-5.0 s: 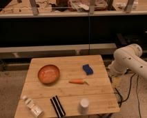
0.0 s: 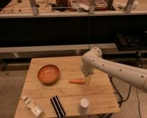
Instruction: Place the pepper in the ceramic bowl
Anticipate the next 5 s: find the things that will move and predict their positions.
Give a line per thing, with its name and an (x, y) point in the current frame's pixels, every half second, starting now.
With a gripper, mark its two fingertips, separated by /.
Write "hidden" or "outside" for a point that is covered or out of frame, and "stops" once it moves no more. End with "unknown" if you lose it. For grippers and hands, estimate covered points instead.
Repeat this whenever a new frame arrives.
robot's right gripper: (86, 82)/(80, 68) (86, 83)/(79, 69) (86, 83)/(79, 70) (85, 84)/(78, 71) (85, 84)/(78, 72) (85, 85)/(78, 72) stops

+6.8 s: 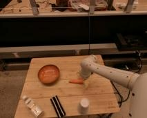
orange pepper: (78, 82) (78, 82) (77, 82) (76, 82) (75, 82) (73, 81) (69, 80) (63, 79) (59, 78) (56, 78) (52, 78)
robot's right gripper: (84, 86)/(77, 74) (83, 86)/(77, 76) (80, 82)/(79, 80) (80, 81)/(79, 80) (80, 81)/(79, 80) (76, 78)/(75, 78) (71, 78)/(70, 77) (68, 77)/(67, 76) (63, 75)/(62, 74) (60, 75)/(59, 74) (57, 74)/(57, 74)

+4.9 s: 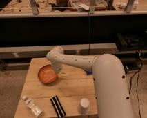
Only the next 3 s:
orange pepper: (53, 78) (52, 78) (51, 78) (51, 77) (50, 76) (50, 75) (49, 75)
robot's right gripper: (57, 75)/(57, 74) (55, 74)/(55, 73) (56, 75)/(53, 71) (58, 77)/(50, 68) (59, 77)/(49, 67) stops

